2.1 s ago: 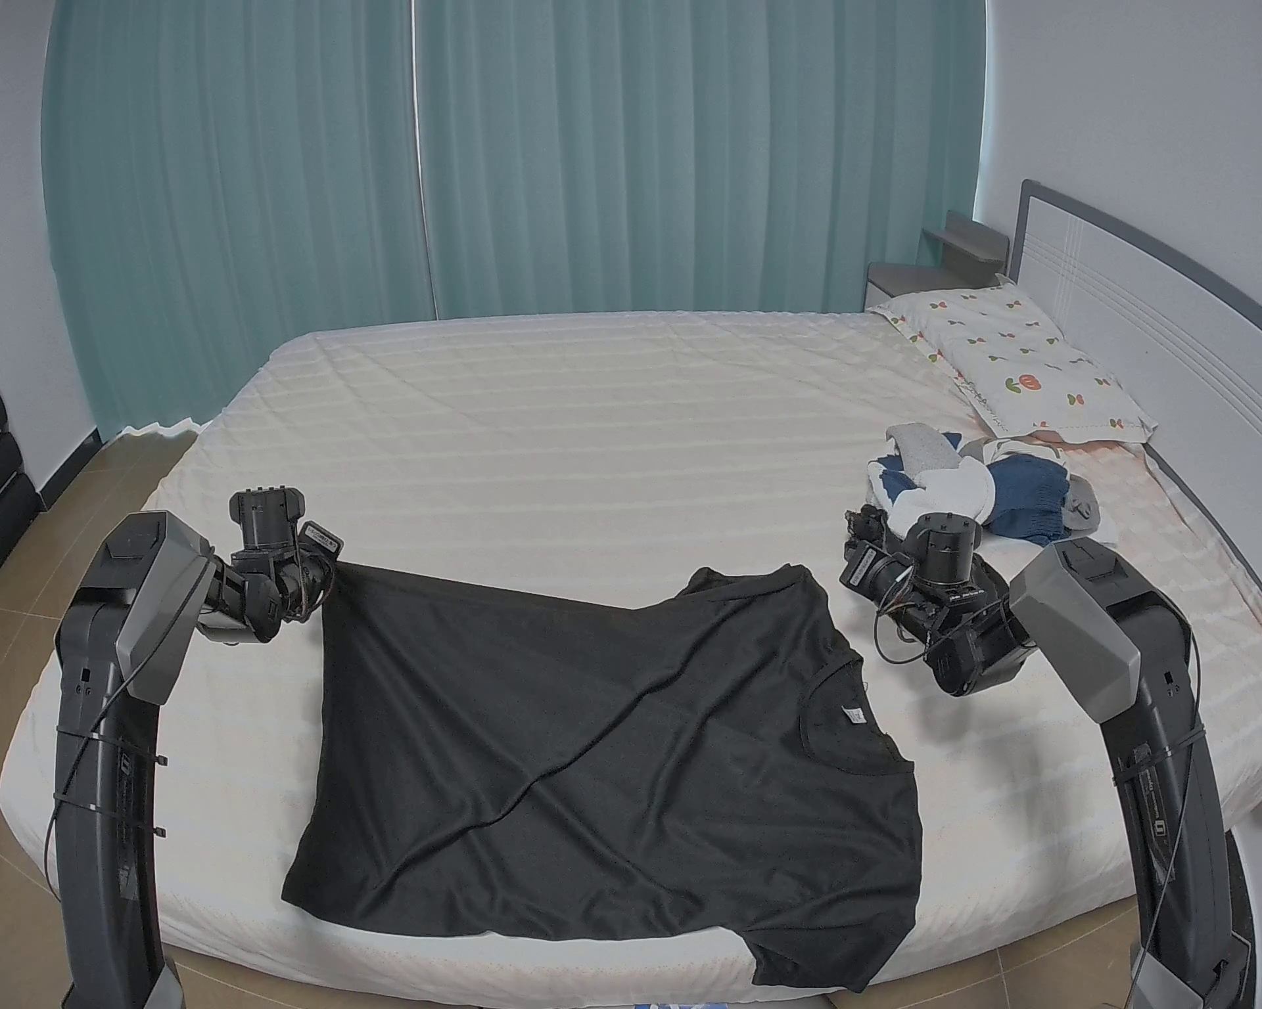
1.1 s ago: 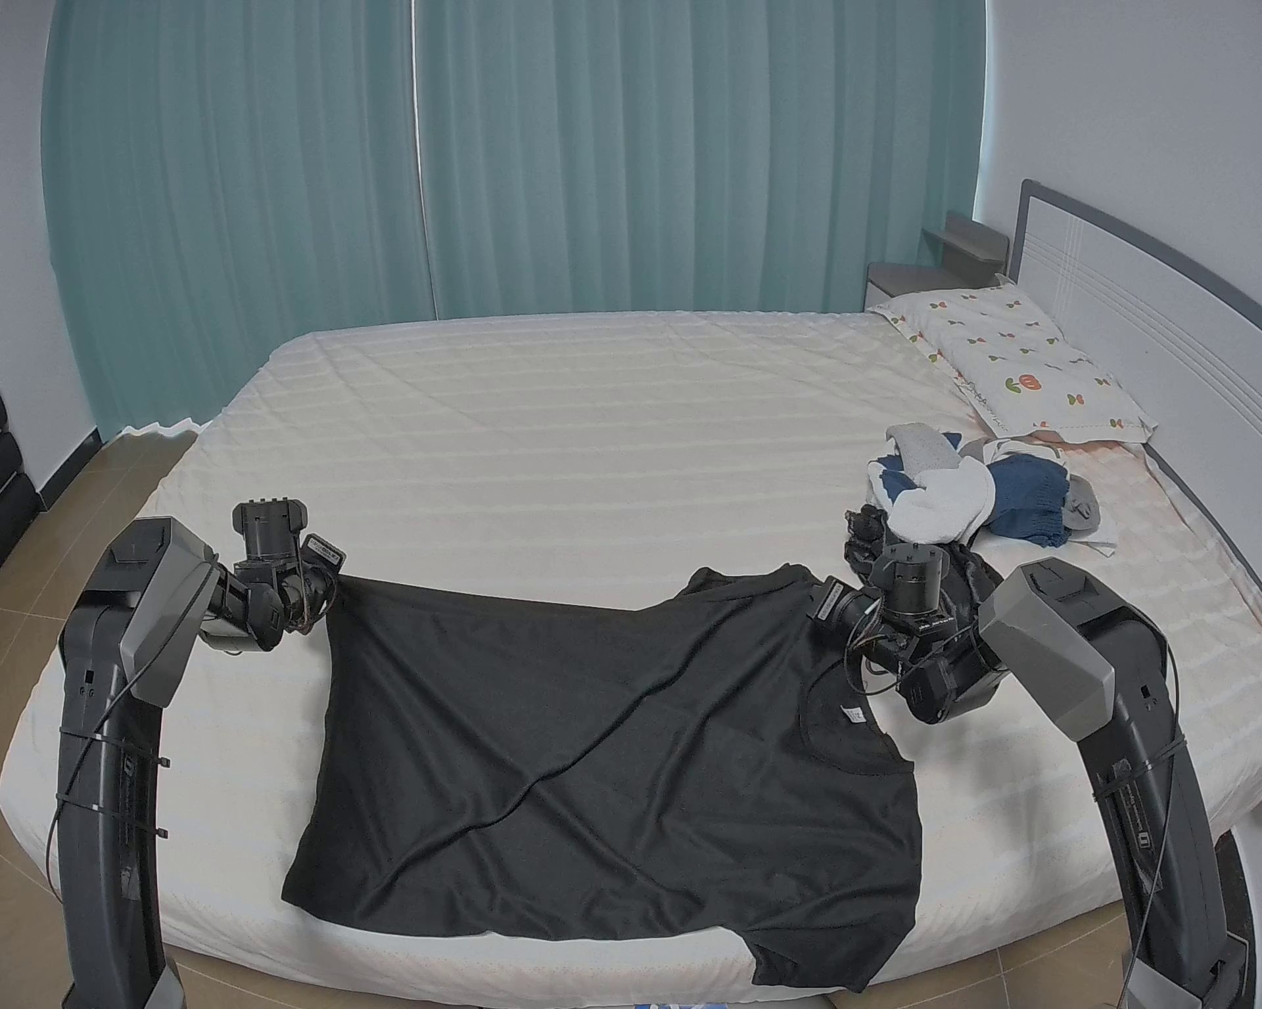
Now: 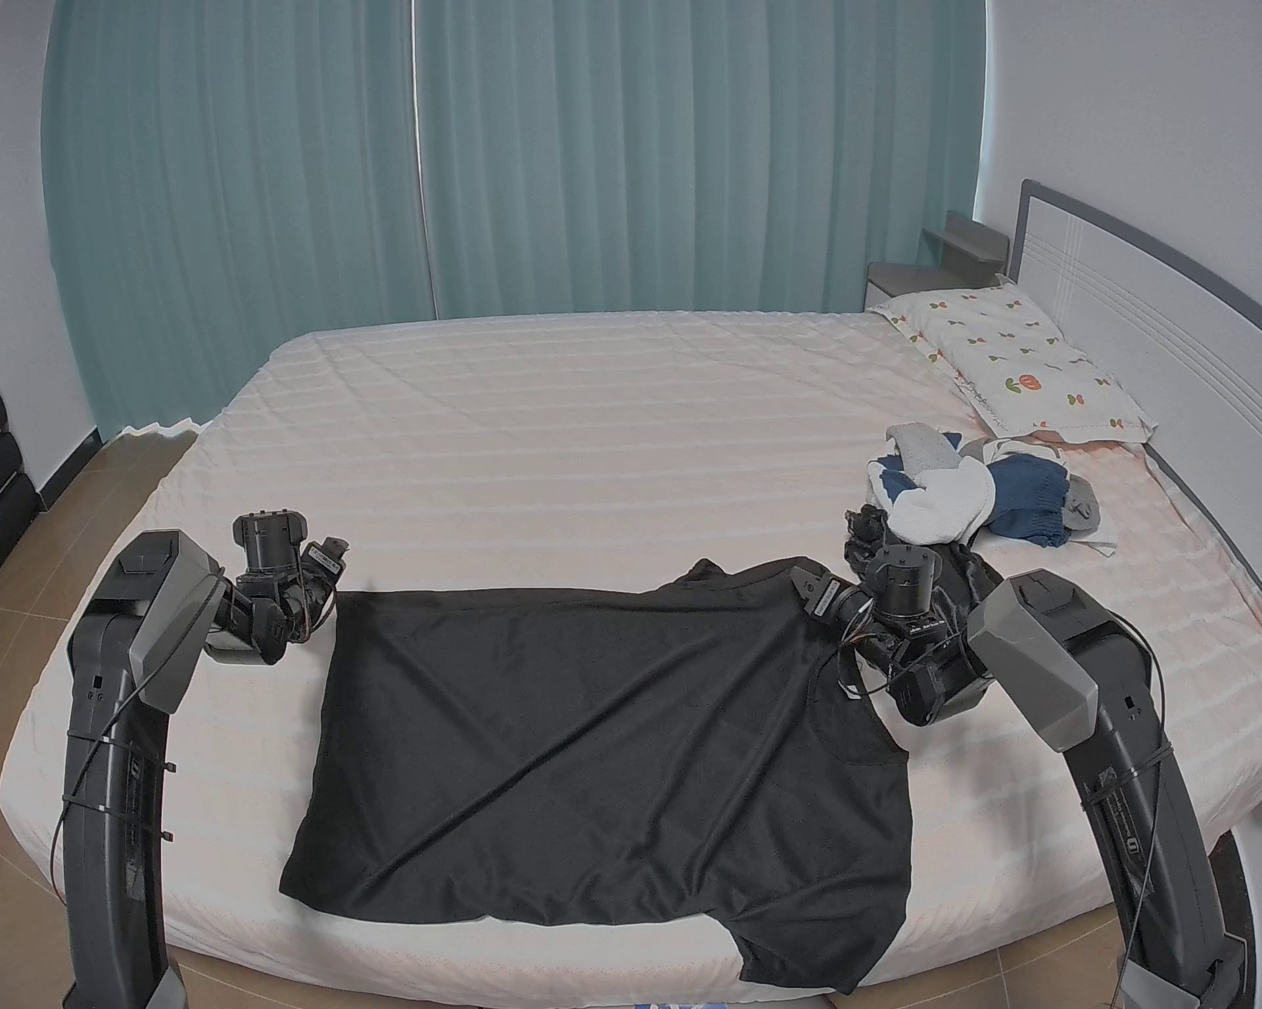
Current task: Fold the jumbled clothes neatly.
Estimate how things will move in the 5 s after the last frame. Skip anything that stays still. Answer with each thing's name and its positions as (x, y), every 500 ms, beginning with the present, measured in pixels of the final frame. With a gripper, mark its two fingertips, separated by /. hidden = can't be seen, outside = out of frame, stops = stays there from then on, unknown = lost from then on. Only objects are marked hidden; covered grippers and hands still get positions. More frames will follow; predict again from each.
black t-shirt: (613, 759) (613, 759) (615, 737) stops
robot's left gripper: (313, 606)/(346, 548) (304, 617)/(337, 556) (306, 714)/(342, 647) (285, 817)/(344, 772) (279, 844)/(341, 804) (281, 840)/(346, 805) (316, 837)/(331, 830) (320, 839)/(323, 838) (316, 843)/(320, 841) (307, 875)/(311, 873) (280, 860)/(284, 858)
robot's right gripper: (803, 565)/(849, 588) (841, 591)/(899, 621) (878, 692)/(938, 718) (878, 764)/(940, 783) (864, 803)/(928, 817) (862, 821)/(926, 832) (851, 833)/(916, 842) (826, 837)/(889, 842) (899, 849)/(903, 850) (917, 853)/(920, 853) (903, 871)/(907, 871)

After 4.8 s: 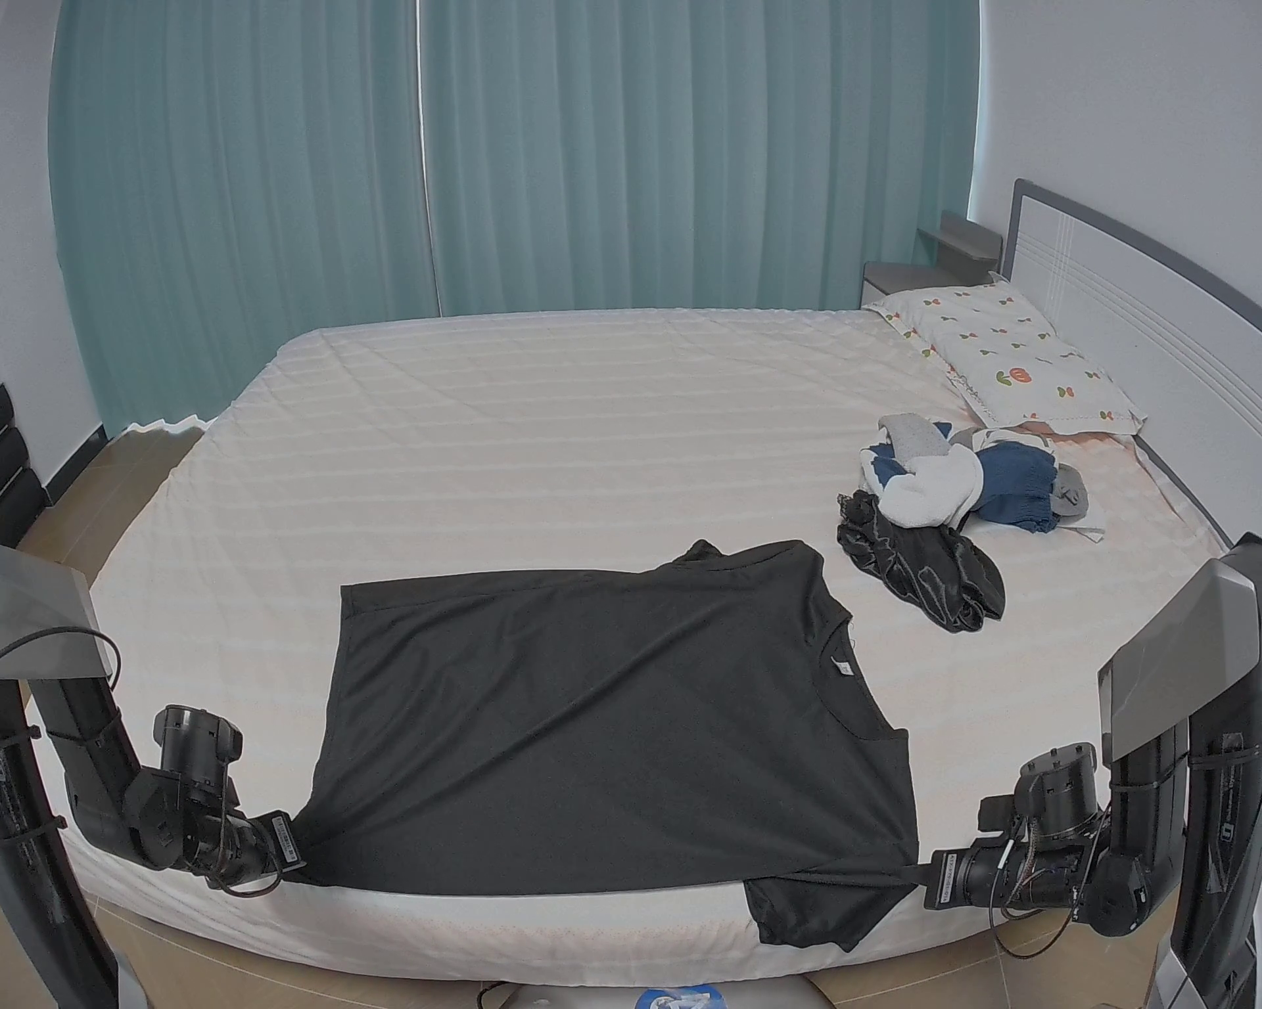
black t-shirt: (619, 737) (617, 738) (615, 739) (617, 738) (629, 737) (653, 749) (654, 767) stops
robot's left gripper: (285, 859)/(289, 857) (281, 866)/(285, 865) (242, 853)/(313, 829) (237, 806)/(297, 767) (234, 808)/(292, 767) (242, 802)/(293, 750) (269, 751)/(319, 695) (319, 626)/(369, 568) (378, 615)/(429, 563) (374, 640)/(424, 590) (372, 637)/(422, 589)
robot's right gripper: (907, 868)/(911, 868) (896, 875)/(900, 874) (868, 842)/(933, 849) (875, 807)/(937, 822) (875, 803)/(936, 820) (874, 806)/(935, 823) (865, 808)/(927, 823) (865, 815)/(928, 829) (861, 828)/(925, 839) stops

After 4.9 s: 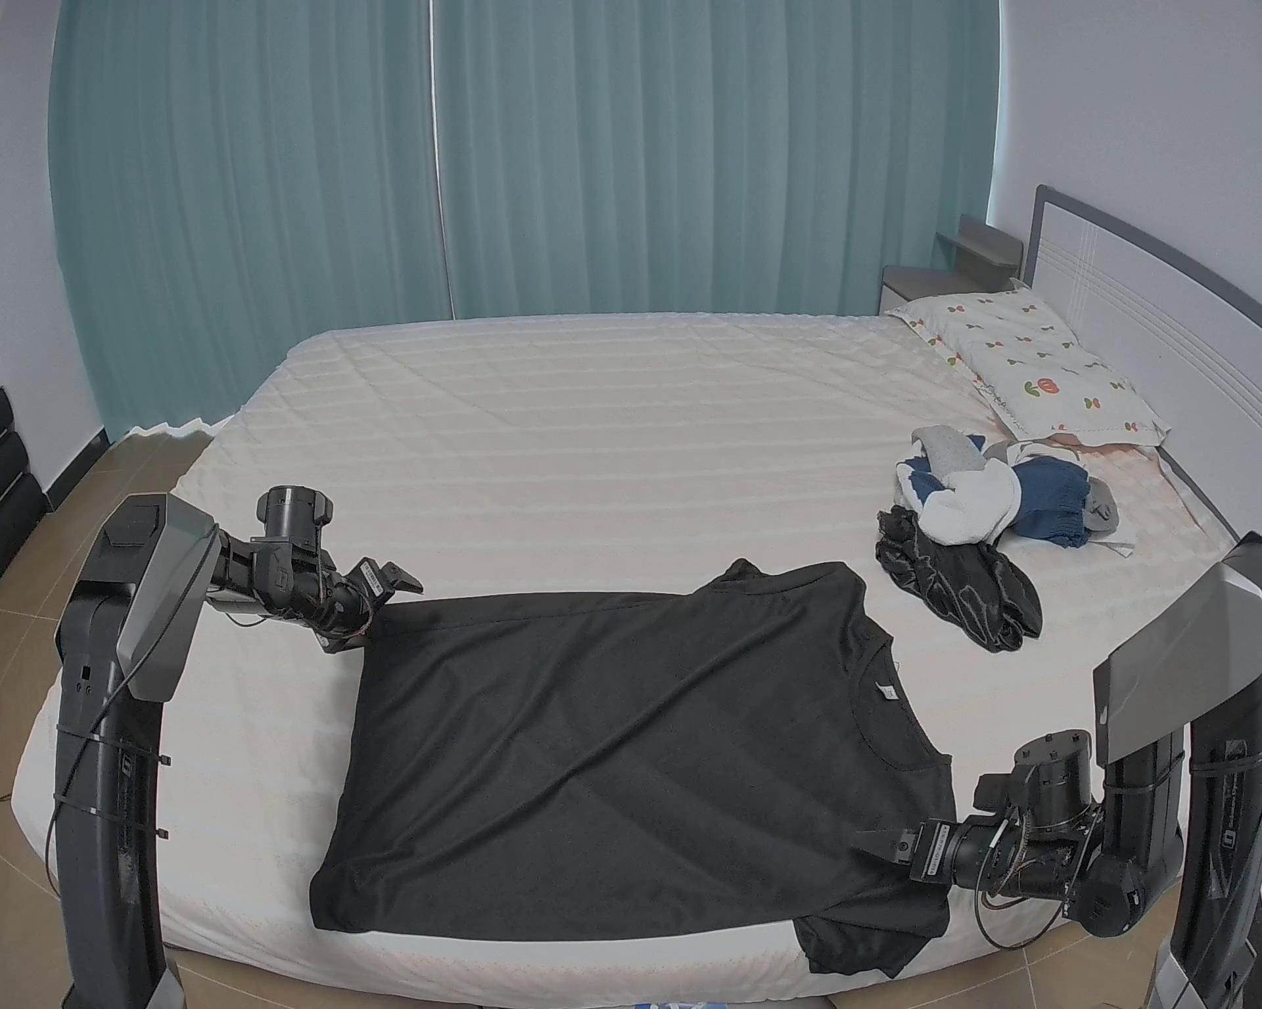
black t-shirt: (651, 767) (651, 767) (646, 763) (645, 763) (645, 764) (645, 765) (648, 740) (650, 715) (653, 696) stops
robot's left gripper: (371, 638)/(422, 589) (389, 616)/(392, 613) (368, 591)/(370, 587) (359, 588)/(362, 585) (348, 602)/(368, 575) (335, 624)/(371, 557) (302, 716)/(337, 641) (287, 778)/(319, 705) (284, 800)/(316, 728) (292, 815)/(325, 744) (296, 815)/(334, 748)
robot's right gripper: (859, 832)/(924, 843) (858, 832)/(923, 843) (859, 832)/(924, 843) (859, 831)/(924, 842) (860, 830)/(925, 842) (879, 813)/(942, 827) (882, 807)/(946, 822) (896, 807)/(960, 826) (916, 808)/(977, 838) (886, 754)/(945, 782) (899, 757)/(957, 783)

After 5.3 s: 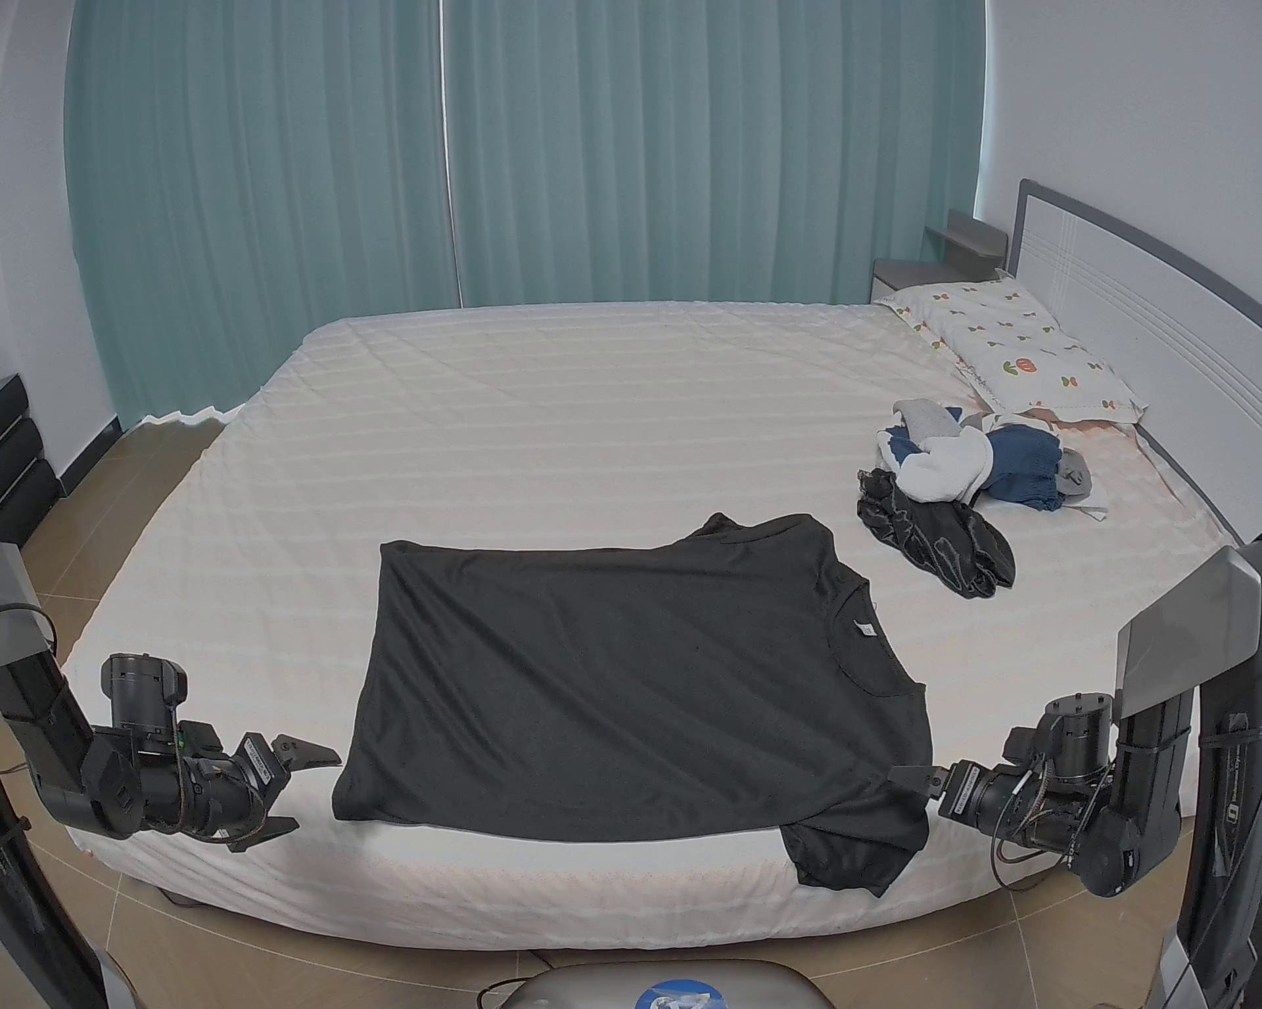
robot's left gripper: (297, 821)/(339, 758) (298, 821)/(339, 759) (298, 820)/(339, 757) (298, 818)/(339, 755) (298, 818)/(339, 755) (299, 819)/(340, 757) (315, 836)/(370, 783) (323, 831)/(388, 786) (339, 823)/(400, 785) (360, 807)/(364, 804) (339, 813)/(343, 811)
robot's right gripper: (896, 768)/(951, 792) (904, 738)/(907, 740) (893, 699)/(901, 703) (898, 724)/(947, 745) (870, 788)/(921, 794) (888, 796)/(900, 797) (910, 808)/(913, 808) (916, 802)/(918, 803) (916, 802)/(919, 802) (921, 812)/(924, 812) (930, 830)/(932, 830)

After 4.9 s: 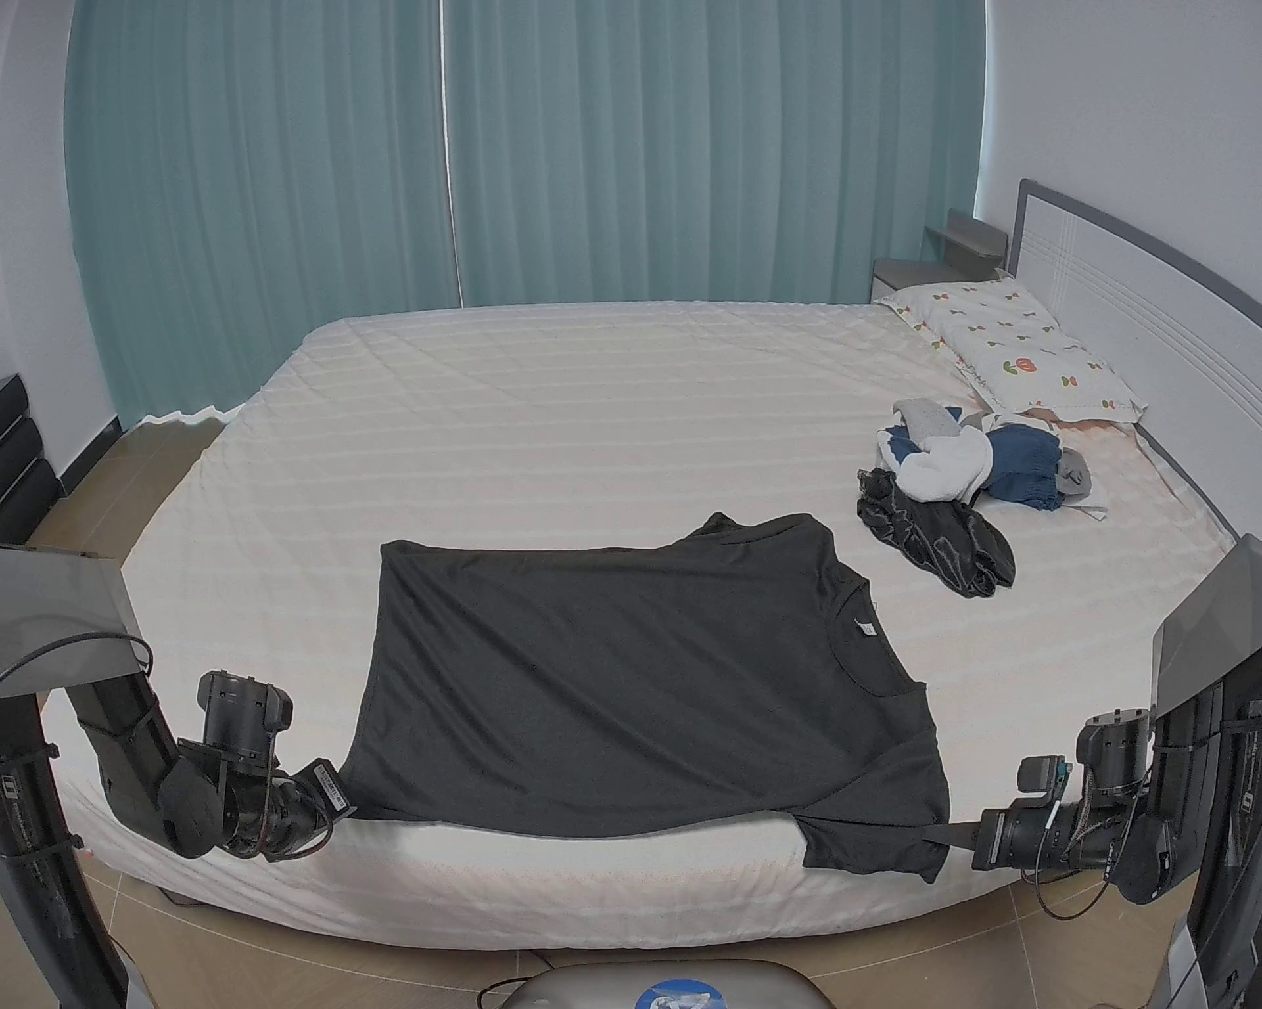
black t-shirt: (657, 694) (657, 696) (655, 713) (654, 734) (653, 755) (657, 723) (653, 711) stops
robot's left gripper: (341, 811)/(345, 809) (327, 829)/(331, 826) (313, 850)/(318, 848) (297, 892)/(302, 891) (284, 908)/(288, 908) (286, 805)/(290, 802) (285, 754)/(289, 751) (306, 744)/(310, 741) (329, 729)/(332, 726) (328, 747)/(352, 722) (322, 753)/(367, 688)
robot's right gripper: (929, 828)/(931, 828) (936, 831)/(938, 831) (937, 862)/(940, 861) (951, 877)/(953, 876) (960, 888)/(963, 886) (964, 795)/(966, 794) (956, 755)/(958, 755) (940, 726)/(943, 725) (905, 703)/(908, 703) (883, 709)/(905, 713) (908, 669)/(954, 701)

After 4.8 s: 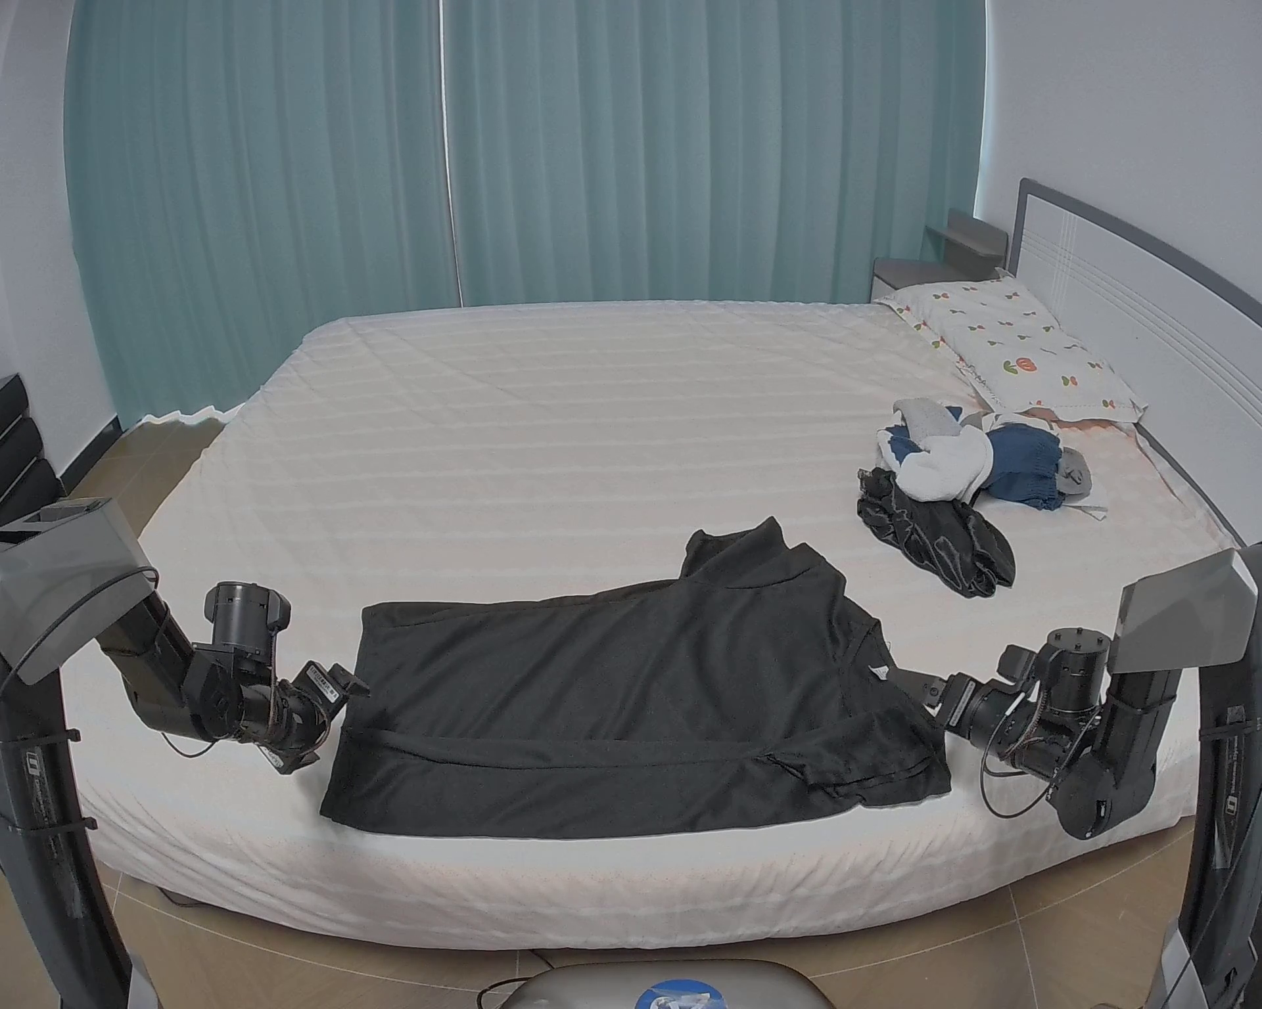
robot's left gripper: (317, 752)/(366, 691) (322, 750)/(359, 679) (312, 745)/(346, 672) stops
robot's right gripper: (894, 667)/(942, 692) (889, 704)/(933, 749) (846, 726)/(890, 775) (848, 732)/(895, 780) (846, 735)/(894, 782) (868, 755)/(879, 766) (877, 731)/(879, 734) (877, 726)/(880, 729) (869, 723)/(922, 770) (880, 681)/(932, 722) (872, 682)/(921, 710)

